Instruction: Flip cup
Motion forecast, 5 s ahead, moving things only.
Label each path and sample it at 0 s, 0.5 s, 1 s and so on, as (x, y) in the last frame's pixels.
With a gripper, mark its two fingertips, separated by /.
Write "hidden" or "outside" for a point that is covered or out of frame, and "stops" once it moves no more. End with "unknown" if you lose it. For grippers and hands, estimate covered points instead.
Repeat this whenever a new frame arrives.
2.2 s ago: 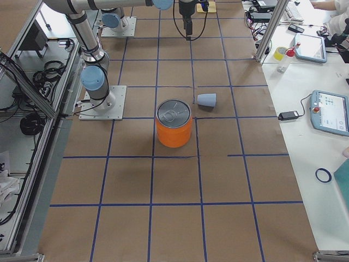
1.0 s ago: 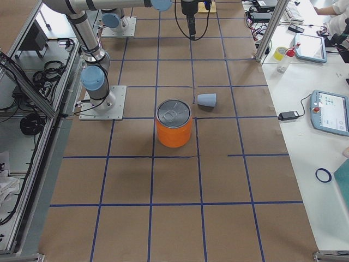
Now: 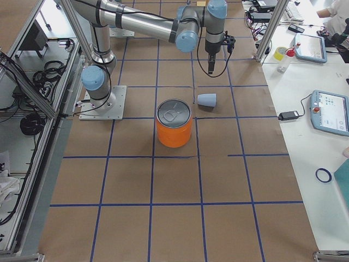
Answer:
light blue cup: (207, 100) (207, 100) (207, 100) (207, 100) (207, 100) (207, 100) (207, 98) (208, 92) (203, 72) (198, 52) (197, 47)
robot's right gripper: (211, 63)/(210, 74) (216, 81)/(216, 92) (213, 89)/(212, 100) (211, 92)/(210, 103) (208, 96)/(208, 107) (210, 96)/(211, 107) (211, 97)/(213, 107) (213, 89)/(216, 99) (211, 58)/(217, 67) (198, 45)/(207, 49) (192, 45)/(203, 47)

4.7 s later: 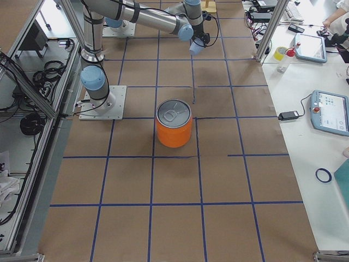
robot's left gripper: outside outside outside outside outside outside outside/(190, 1) (196, 14)/(199, 16) (198, 30)/(201, 32) (198, 40)/(200, 42) (197, 45)/(199, 47)
robot's right gripper: (196, 44)/(205, 48) (192, 47)/(203, 47) (192, 49)/(203, 48) (191, 50)/(201, 49) (189, 51)/(201, 50) (192, 46)/(204, 46) (192, 37)/(205, 42) (189, 31)/(200, 39) (189, 33)/(197, 44) (188, 32)/(191, 44) (188, 28)/(188, 40)

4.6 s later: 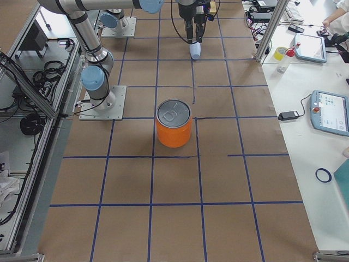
light blue cup: (195, 50) (196, 50) (197, 49) (200, 45) (206, 32) (212, 19) (213, 15) (211, 19) (210, 21) stops
robot's left gripper: (198, 42)/(200, 44) (196, 46)/(198, 48) (197, 48)/(198, 49) (204, 42)/(205, 42) (208, 33)/(208, 33) (214, 16)/(214, 17) (214, 16)/(214, 16) (213, 20)/(213, 20) (211, 21)/(212, 22) (208, 12)/(208, 18) outside

